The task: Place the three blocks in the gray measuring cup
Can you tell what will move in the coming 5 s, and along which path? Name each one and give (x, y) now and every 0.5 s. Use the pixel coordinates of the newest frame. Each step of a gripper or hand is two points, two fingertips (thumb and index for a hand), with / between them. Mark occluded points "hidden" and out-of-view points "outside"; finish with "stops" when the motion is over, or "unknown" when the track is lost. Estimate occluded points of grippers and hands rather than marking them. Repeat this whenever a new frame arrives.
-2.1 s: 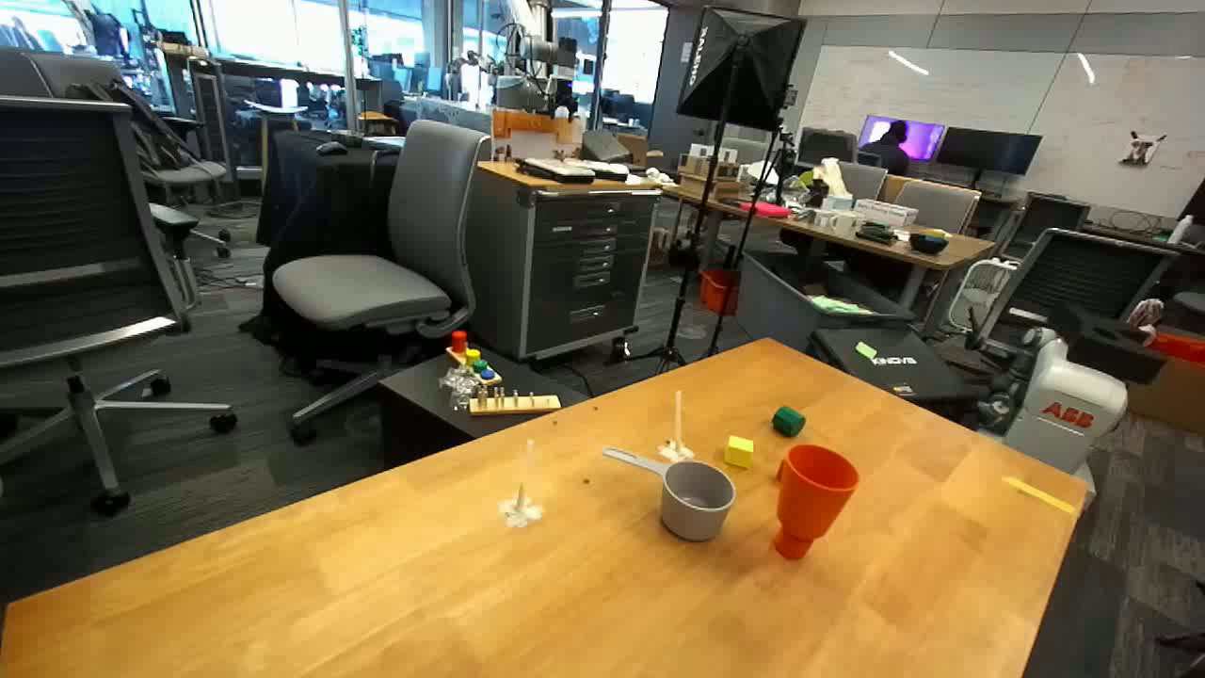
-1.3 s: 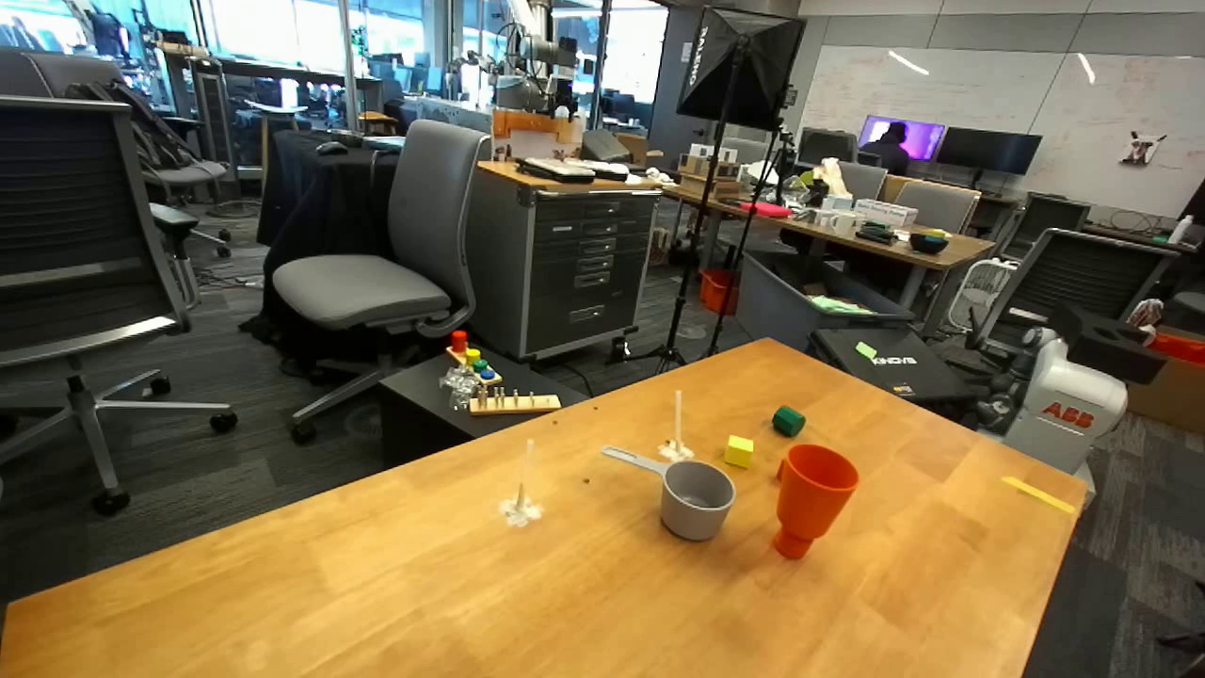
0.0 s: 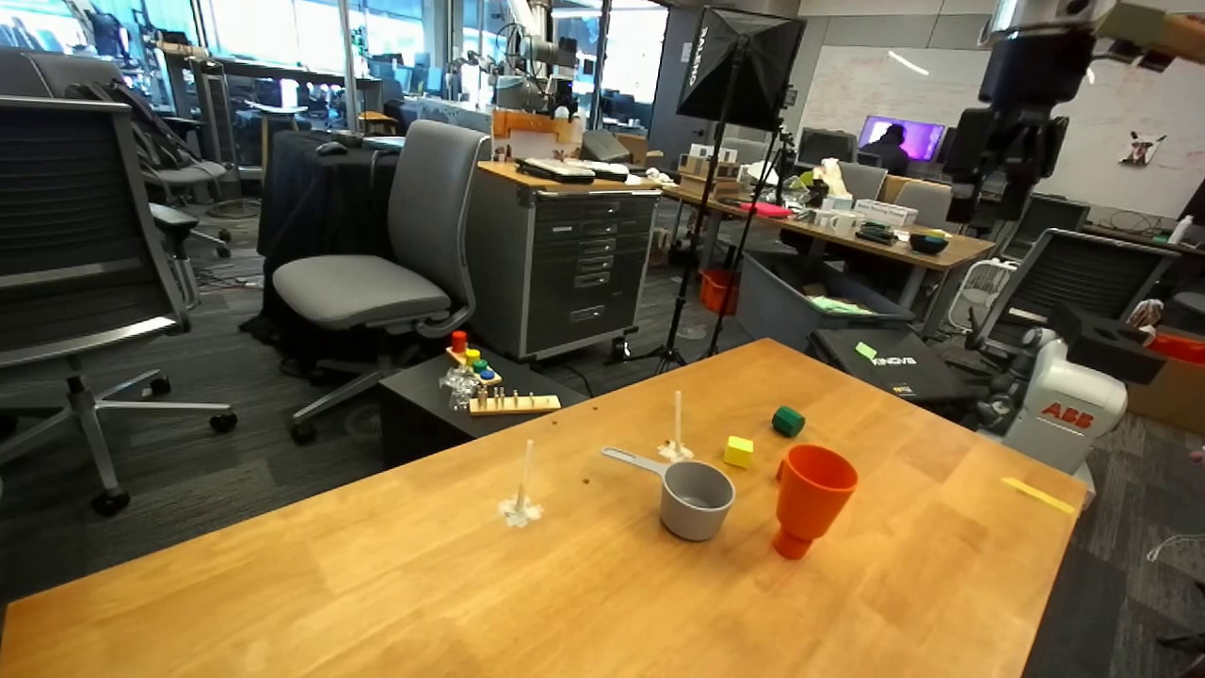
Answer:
human hand: outside outside outside (1153, 532)/(1110, 522) (1187, 481)/(1163, 482) (1178, 486)/(1143, 479) (1165, 491)/(1122, 480) (1124, 501)/(1096, 501) outside outside outside
gripper: (1007, 219)/(961, 223) (907, 313)/(858, 317) (858, 331)/(802, 339) (838, 348)/(782, 357) (829, 353)/(771, 359) (845, 393)/(793, 406) (890, 381)/(845, 406) (870, 377)/(820, 391) (866, 397)/(814, 407) (864, 405)/(813, 417) (855, 404)/(804, 415)

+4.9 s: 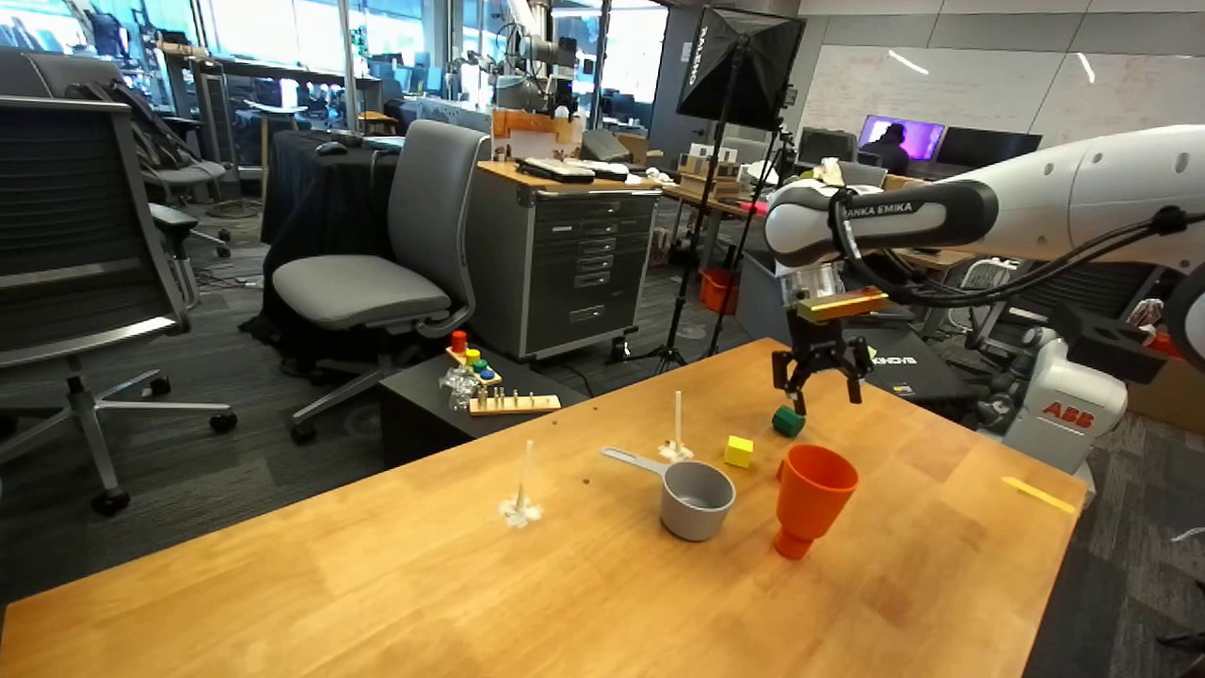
gripper: (859, 404)/(808, 416) (833, 407)/(783, 417) (837, 423)/(788, 437) (847, 418)/(799, 435) (837, 416)/(788, 431) (828, 425)/(778, 439) (831, 420)/(780, 433) (852, 383)/(813, 411) (833, 366)/(800, 394) (812, 388)/(777, 406) (826, 407)/(791, 424)

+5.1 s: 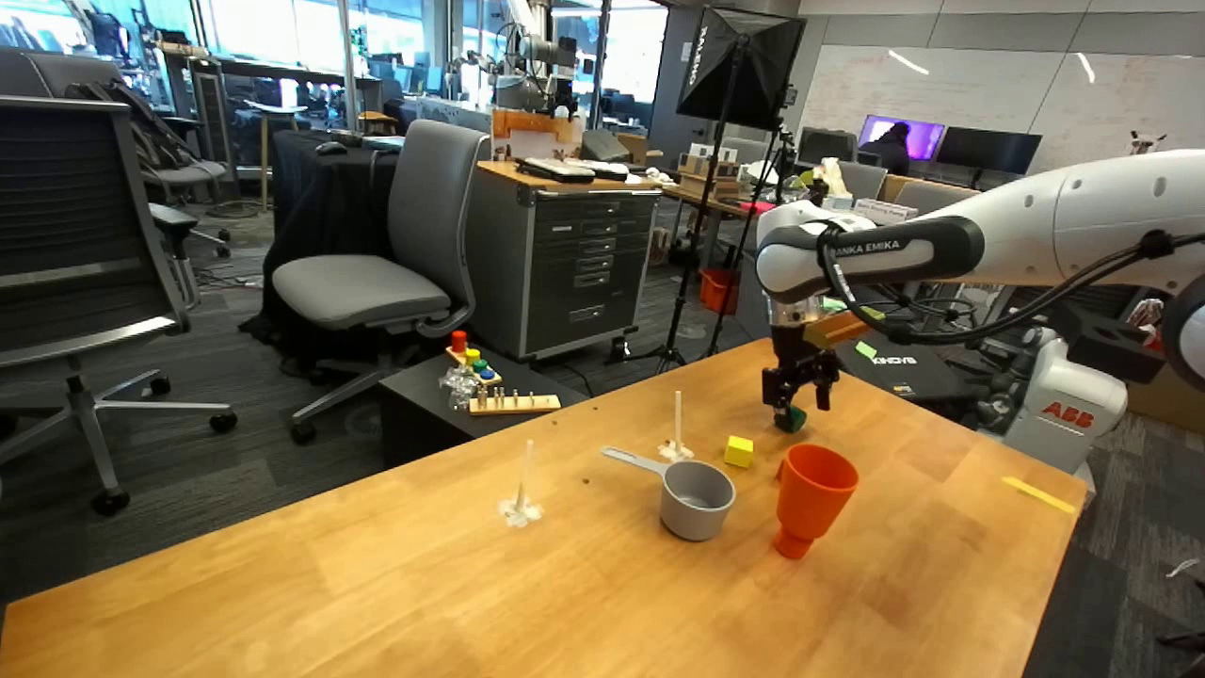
green block: (789, 418) (789, 418) (789, 416) (778, 384) (750, 359) (716, 374) (698, 392) (690, 407) (683, 431) (680, 438) (680, 442)
gripper: (826, 410)/(791, 427) (810, 425)/(787, 437) (805, 425)/(790, 435) (795, 393)/(779, 403) (768, 363)/(750, 373) (734, 380)/(714, 391) (717, 393)/(697, 407) (711, 411)/(690, 426) (704, 435)/(683, 452) (701, 440)/(681, 458) (703, 445)/(682, 463)

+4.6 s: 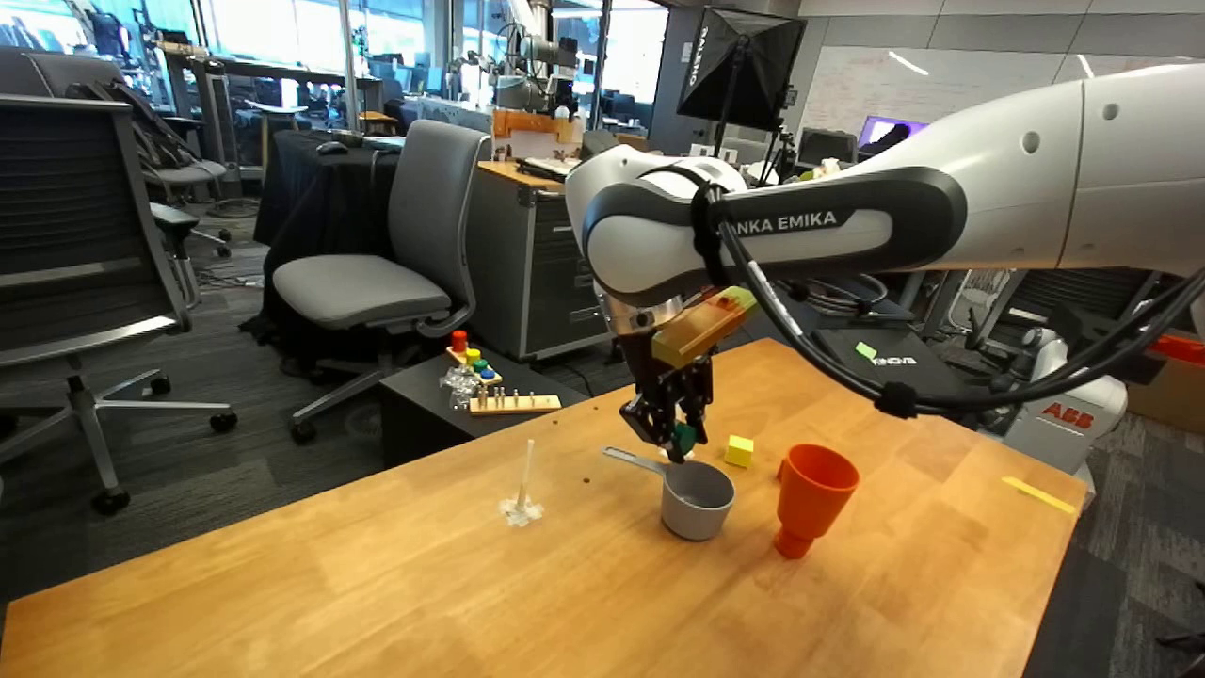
green block: (680, 439) (680, 443) (681, 447) (682, 451) (681, 478) (675, 482) (661, 464) (653, 455) (651, 454) (666, 469) (668, 474)
gray measuring cup: (691, 497) (691, 497) (691, 497) (691, 497) (684, 494) (675, 490) (664, 477) (657, 470) (655, 469) (662, 475) (662, 476)
gripper: (702, 441)/(681, 459) (703, 446)/(682, 464) (702, 446)/(681, 465) (703, 454)/(682, 472) (706, 485)/(686, 505) (701, 478)/(678, 503) (677, 462)/(658, 480) (669, 457)/(650, 473) (668, 456)/(649, 472) (678, 461)/(659, 478) (687, 465)/(668, 483)

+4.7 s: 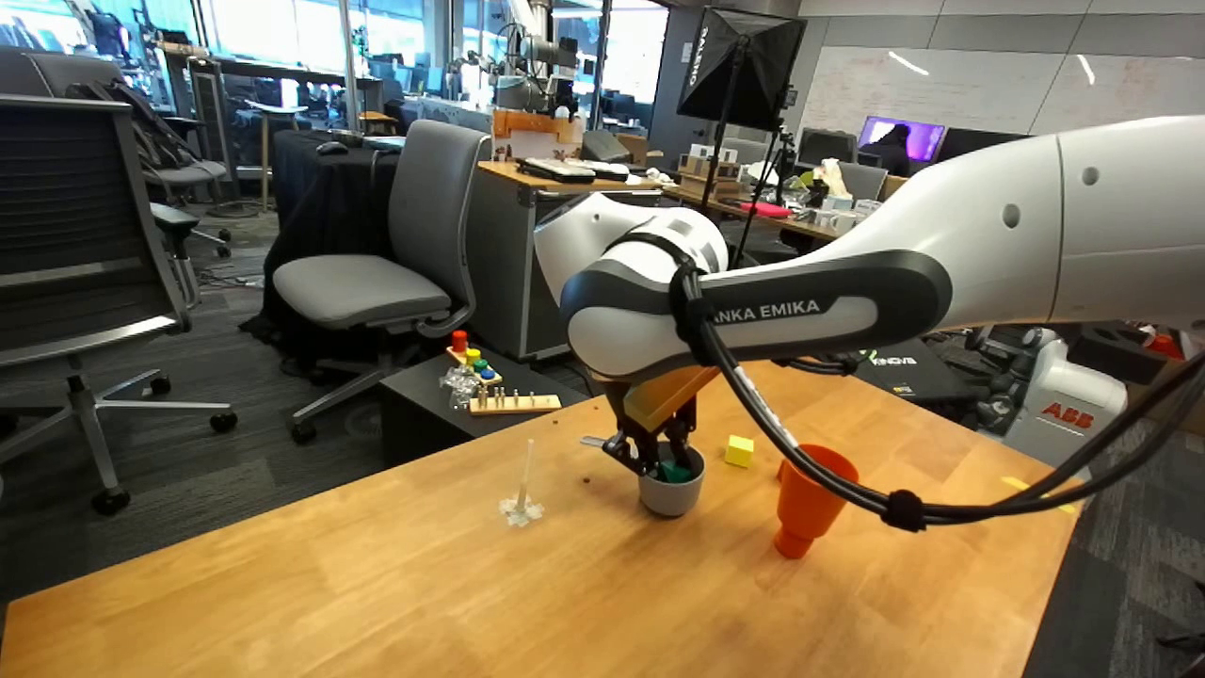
green block: (672, 476) (666, 472) (660, 468) (650, 461) (636, 447) (615, 436) (596, 426) (587, 422) (584, 422) (580, 427) (573, 435)
gray measuring cup: (665, 478) (661, 475) (658, 472) (650, 464) (634, 453) (613, 443) (593, 437) (582, 434) (579, 433) (575, 433) (568, 435)
gripper: (685, 464)/(666, 482) (690, 461)/(664, 486) (692, 458)/(663, 486) (672, 450)/(648, 471) (652, 442)/(632, 458) (630, 433)/(609, 448) (611, 424)/(589, 439) (593, 417)/(571, 430) (591, 416)/(569, 430) (590, 415)/(569, 429) (599, 407)/(559, 432)

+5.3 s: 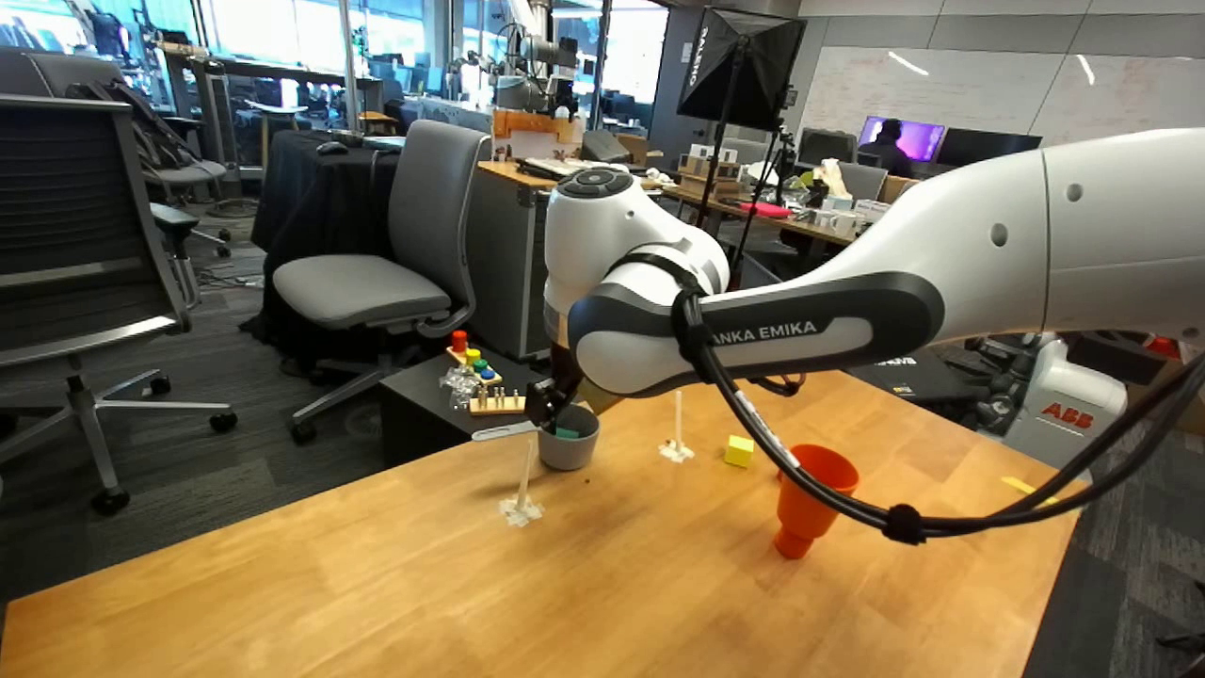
human hand: outside outside outside outside outside outside outside outside (1194, 403)/(1171, 386) (1189, 413)/(1157, 400) (1199, 427)/(1177, 411)
gripper: (602, 398)/(553, 429) (597, 385)/(547, 415) (597, 365)/(543, 388) (605, 365)/(550, 386) (596, 357)/(540, 378) (617, 279)/(561, 296) (637, 321)/(585, 338) (628, 375)/(576, 395) (627, 373)/(576, 392) (627, 374)/(576, 393) (624, 390)/(573, 412)

